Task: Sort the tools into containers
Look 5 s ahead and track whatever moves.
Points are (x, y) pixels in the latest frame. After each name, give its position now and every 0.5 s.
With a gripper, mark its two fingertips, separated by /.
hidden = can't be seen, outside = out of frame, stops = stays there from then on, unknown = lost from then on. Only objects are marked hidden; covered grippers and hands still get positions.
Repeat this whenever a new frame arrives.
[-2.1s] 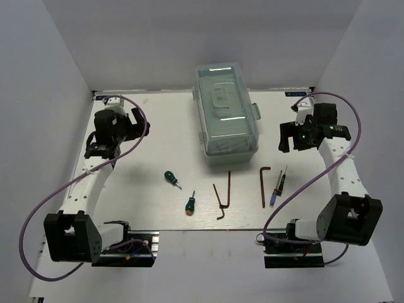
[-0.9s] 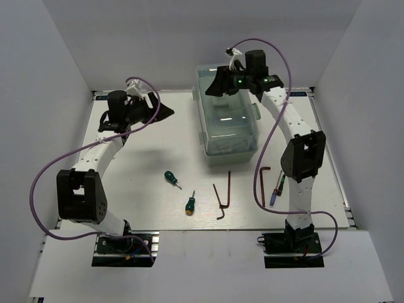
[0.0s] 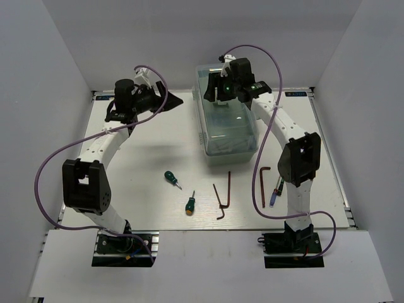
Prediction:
green toolbox with clear lid: (226, 114) (225, 114) (222, 115) (222, 115) (222, 115) (222, 115) (223, 114) (223, 114) (223, 114) (220, 112) (209, 112)
robot's left gripper: (173, 103)/(183, 101) (186, 95)/(194, 97) (192, 88)/(200, 86) (201, 83)/(208, 79) (209, 90)/(216, 85) (209, 93)/(214, 89) (214, 96)/(216, 95) (215, 97)/(217, 95) (215, 96)/(217, 95) (200, 93)/(202, 91) (160, 101)/(162, 100)
robot's right gripper: (205, 97)/(218, 95) (205, 95)/(215, 96) (206, 90)/(213, 93) (206, 91)/(213, 94) (205, 91)/(212, 94) (235, 98)/(245, 96) (253, 115)/(264, 118) (249, 109)/(256, 113) (249, 115)/(249, 115) (256, 119)/(256, 120) (262, 122)/(263, 122)

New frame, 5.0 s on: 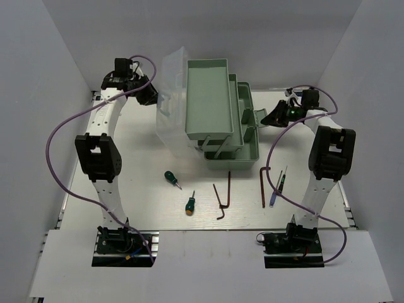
green toolbox with clear lid: (209, 112) (202, 114) (198, 116) stops
large brown hex key: (263, 184) (263, 184) (263, 184) (263, 184) (265, 183) (265, 180) (256, 146) (233, 142) (225, 145) stops
small brown hex key: (219, 202) (219, 202) (219, 202) (219, 202) (219, 202) (219, 202) (219, 202) (218, 202) (216, 202) (220, 188) (239, 141)
thin black-green screwdriver: (282, 182) (282, 182) (282, 182) (283, 183) (285, 183) (292, 182) stops
robot's left gripper: (160, 101)/(162, 100) (132, 106)/(141, 99) (146, 127)/(155, 125) (168, 165)/(180, 167) (194, 179)/(208, 185) (203, 191)/(221, 197) (211, 194)/(226, 197) (209, 195)/(223, 197) (216, 197)/(216, 197) (225, 186)/(225, 186) (242, 131)/(242, 131)
robot's right gripper: (262, 122)/(263, 122) (268, 118)/(278, 123) (272, 167)/(276, 167) (258, 188)/(270, 185) (264, 180)/(264, 180) (263, 177)/(263, 177) (251, 136)/(251, 136) (233, 125)/(245, 126) (252, 147)/(256, 147) (257, 175)/(263, 173) (261, 191)/(261, 190)

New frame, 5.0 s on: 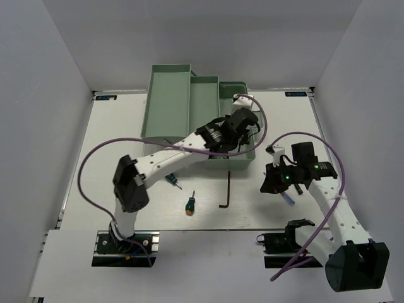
small brown hex key: (239, 141) (237, 143) (237, 143) (237, 143) (237, 143) (237, 143) (236, 144) (229, 146) stops
medium brown hex key: (228, 191) (228, 191) (228, 191) (229, 192) (233, 190) (241, 157) (241, 136) (233, 135) stops
stubby green screwdriver with orange cap: (190, 205) (190, 205) (190, 205) (190, 205) (190, 205) hidden hidden hidden hidden hidden (191, 138)
robot's left gripper: (242, 132)/(242, 132) (228, 115)/(249, 119) (172, 141)/(196, 145) (164, 180)/(186, 186) (169, 188)/(191, 193) (178, 197)/(198, 205) (179, 203)/(199, 211) (190, 207)/(198, 211) (220, 180)/(229, 185) (209, 125)/(218, 127) (207, 104)/(225, 109)
robot's right gripper: (261, 190)/(261, 190) (251, 192)/(256, 190) (231, 191)/(239, 189) (226, 190)/(233, 188) (234, 193)/(234, 193) (242, 155)/(242, 155) (240, 129)/(241, 129) (239, 135)/(255, 130) (259, 160)/(259, 160) (257, 171)/(264, 167) (241, 184)/(247, 175)

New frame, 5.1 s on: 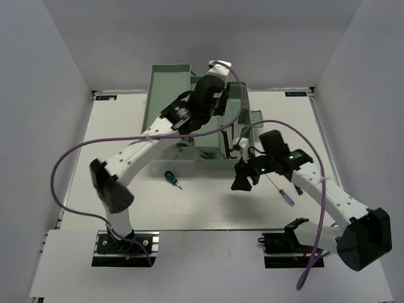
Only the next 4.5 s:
stubby green screwdriver: (172, 179) (172, 179) hidden hidden hidden (199, 159) (211, 141) (213, 134) stops
robot's left gripper: (212, 98)/(220, 100) (118, 141)/(134, 138) (120, 160)/(137, 157) (119, 164)/(135, 161) (128, 167)/(143, 165) (150, 176)/(164, 177) (166, 174)/(180, 177) (172, 172)/(185, 176) (203, 177)/(203, 177) (230, 179)/(243, 189)
robot's right gripper: (231, 188)/(235, 178) (197, 201)/(204, 188) (164, 191)/(173, 178) (162, 186)/(171, 176) (171, 189)/(174, 184) (206, 165)/(210, 158) (211, 146)/(216, 141) (206, 133)/(216, 126) (243, 116)/(243, 116) (281, 181)/(295, 175)

